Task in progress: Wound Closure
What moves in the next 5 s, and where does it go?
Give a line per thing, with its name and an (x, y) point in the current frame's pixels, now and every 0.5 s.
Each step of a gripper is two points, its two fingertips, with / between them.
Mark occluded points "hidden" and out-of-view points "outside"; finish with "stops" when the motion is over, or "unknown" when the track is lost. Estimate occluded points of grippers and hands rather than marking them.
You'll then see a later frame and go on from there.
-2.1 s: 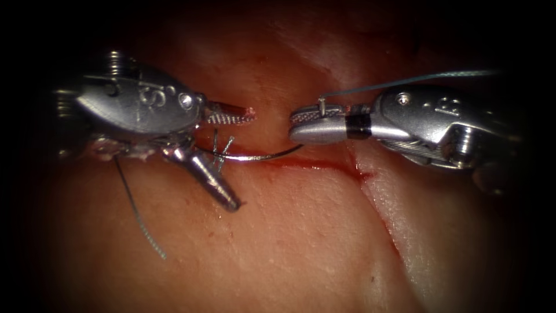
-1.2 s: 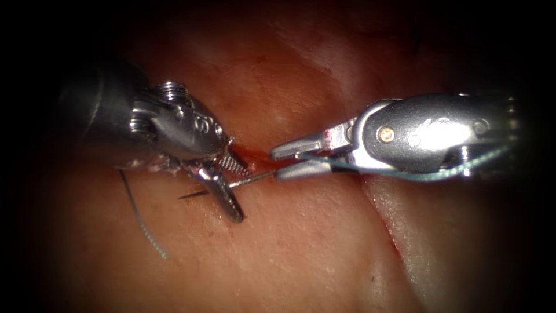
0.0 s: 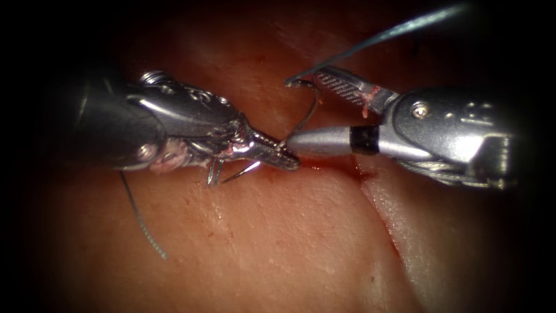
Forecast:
curved suture needle: (286, 137) (296, 135) (294, 130) (300, 129) (326, 132) (324, 129) (302, 114) (283, 102) (272, 100) (265, 103) (260, 123)
blue-green suture thread: (384, 37) (352, 29) (332, 30) (348, 35) (400, 64) (421, 147) (415, 162) (402, 148) (395, 139) (395, 136) (392, 159)
left gripper: (298, 161)/(295, 168) (312, 154)/(310, 162) (311, 150)/(308, 157) (306, 142)/(307, 161) (280, 103)/(301, 182) (269, 133)/(282, 212) (276, 177)/(284, 245) (281, 197)/(288, 258) (278, 198)/(284, 256) (273, 197)/(278, 254) (271, 200)/(275, 251)
right gripper: (311, 71)/(287, 142) (341, 29)/(288, 87) (328, 43)/(284, 95) (308, 55)/(293, 82) (321, 63)/(312, 85) (311, 74)/(307, 95) (291, 67)/(288, 86) (274, 58)/(271, 76) (263, 57)/(260, 74) (255, 63)/(252, 81) (249, 86)/(246, 103)

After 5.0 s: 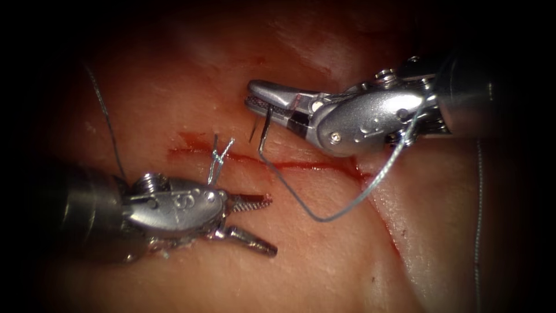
curved suture needle: (260, 123) (259, 128) (258, 130) (259, 112) (251, 110) (250, 109) (248, 110) (248, 143) (245, 166) (246, 167) (248, 158)
blue-green suture thread: (392, 159) (391, 163) (395, 155) (392, 110) (396, 78) (400, 68) (418, 52) (404, 61) (396, 69) stops
left gripper: (271, 200)/(275, 251) (262, 188)/(268, 224) (248, 190)/(252, 223) (248, 197)/(254, 230) (246, 200)/(253, 232) (246, 201)/(252, 233) (245, 201)/(251, 233) (238, 201)/(242, 235) (235, 201)/(239, 236) (237, 191)/(235, 240) (236, 162)/(227, 246)
right gripper: (249, 86)/(246, 103) (247, 92)/(244, 109) (245, 95)/(242, 112) (247, 77)/(245, 95) (236, 70)/(235, 85) (233, 69)/(231, 83) (230, 72)/(228, 84) (231, 101)/(230, 113) (226, 127)/(225, 143) (241, 123)/(237, 157) (267, 118)/(266, 152)

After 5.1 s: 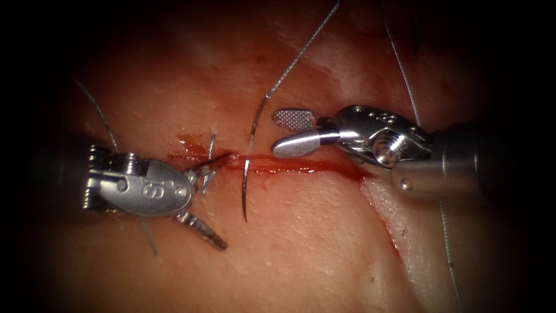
curved suture needle: (248, 156) (248, 156) (248, 150) (247, 151) (250, 181) (253, 191) (254, 130) (278, 178) (284, 183) (293, 186) (308, 178)
blue-green suture thread: (399, 66) (399, 66) (400, 66) (406, 65) (412, 74) (412, 101) (405, 116) (396, 117) (398, 119) (398, 119) (388, 113)
left gripper: (235, 156)/(225, 247) (256, 158)/(236, 248) (264, 167)/(250, 220) (265, 194)/(262, 210) (271, 220)/(268, 239) (276, 231)/(273, 254) (282, 166)/(279, 191) (308, 225)/(305, 246) (314, 232)/(311, 252) (318, 233)/(313, 260) (300, 208)/(289, 262)
right gripper: (273, 117)/(272, 150) (285, 120)/(285, 153) (300, 120)/(300, 154) (307, 125)/(308, 159) (314, 136)/(317, 171) (320, 140)/(323, 175) (337, 130)/(339, 158) (327, 134)/(327, 150) (292, 145)/(291, 162) (268, 154)/(266, 170) (282, 140)/(280, 152)

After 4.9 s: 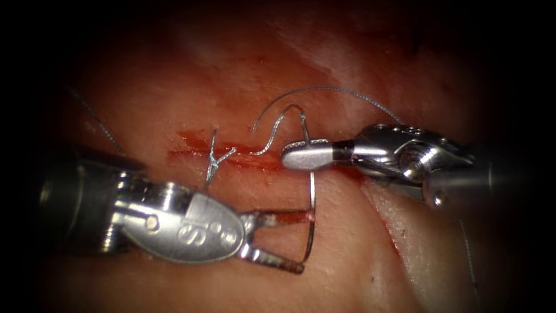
curved suture needle: (311, 185) (297, 149) (291, 131) (287, 128) (282, 128) (281, 116) (268, 111) (262, 116) (258, 122) (254, 129) (246, 127)
blue-green suture thread: (391, 114) (375, 111) (381, 113) (384, 113) (390, 112) (394, 108) (387, 103) (385, 103) (383, 104) (382, 104) (387, 101)
left gripper: (314, 216)/(303, 269) (246, 176)/(231, 237) (242, 163)/(238, 182) (242, 169)/(240, 178) (244, 161)/(241, 168) (241, 157)/(238, 163) (240, 157)/(237, 162) (237, 156)/(233, 161) (233, 155)/(228, 161) stops
right gripper: (284, 149)/(282, 161) (273, 103)/(271, 116) (268, 82)/(266, 95) (265, 77)/(263, 89) (260, 75)/(257, 88) (259, 63)/(255, 76) (244, 58)/(241, 71) (237, 65)/(234, 77) (231, 74)/(228, 87) (225, 83)/(222, 97) (221, 81)/(219, 96)

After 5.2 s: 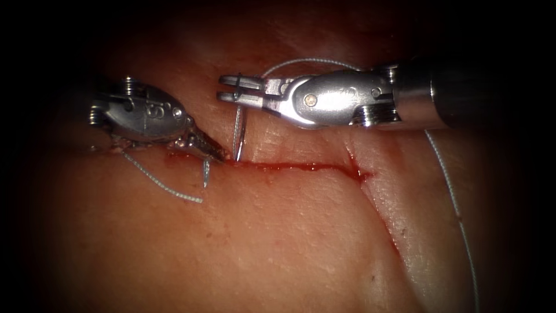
curved suture needle: (242, 127) (242, 132) (242, 131) (244, 131) (246, 131) (246, 132) (247, 133) (248, 135) (248, 138) (247, 142) (246, 152)
blue-green suture thread: (388, 99) (388, 106) (392, 108) (396, 110) (397, 111) (397, 110) (397, 109) (397, 107) (397, 108) (395, 105) (393, 100)
left gripper: (228, 155)/(224, 161) (222, 174)/(218, 181) (233, 196)/(229, 205) (225, 185)/(221, 194) (241, 190)/(237, 200) (254, 211)/(250, 221) (245, 223)/(242, 233) (236, 236)/(233, 245) (235, 238)/(232, 247) (233, 238)/(229, 247) (230, 238)/(227, 246)
right gripper: (220, 80)/(218, 96) (221, 90)/(220, 108) (223, 86)/(221, 104) (227, 85)/(226, 102) (230, 85)/(228, 103) (231, 83)/(230, 101) (232, 81)/(230, 99) (233, 79)/(231, 97) (231, 82)/(231, 99) (228, 87)/(227, 103) (225, 97)/(225, 114)

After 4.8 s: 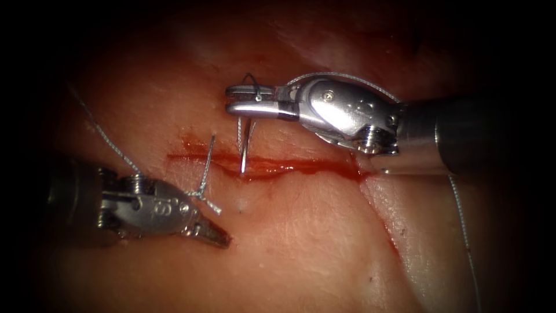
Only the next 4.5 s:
curved suture needle: (246, 147) (246, 161) (246, 181) (249, 191) (250, 172) (252, 174) (259, 195) (233, 152) (199, 92) (165, 33)
blue-green suture thread: (394, 100) (391, 98) (385, 94) (383, 94) (384, 94) (383, 96) (379, 96) (374, 98) (370, 99) (366, 101)
left gripper: (230, 238)/(227, 247) (230, 237)/(227, 246) (229, 236)/(225, 245) (226, 228)/(220, 242) (242, 206)/(230, 247) (278, 194)/(267, 238) (284, 216)/(281, 237) (263, 171)/(261, 188) (236, 109)/(233, 127) (209, 46)/(205, 65)
right gripper: (226, 91)/(226, 109) (224, 111)/(224, 127) (224, 144)/(225, 165) (247, 157)/(251, 198) (315, 122)/(318, 158) (327, 139)/(330, 175) (326, 141)/(329, 178) (309, 146)/(309, 187) (289, 152)/(285, 199) (268, 158)/(261, 210)

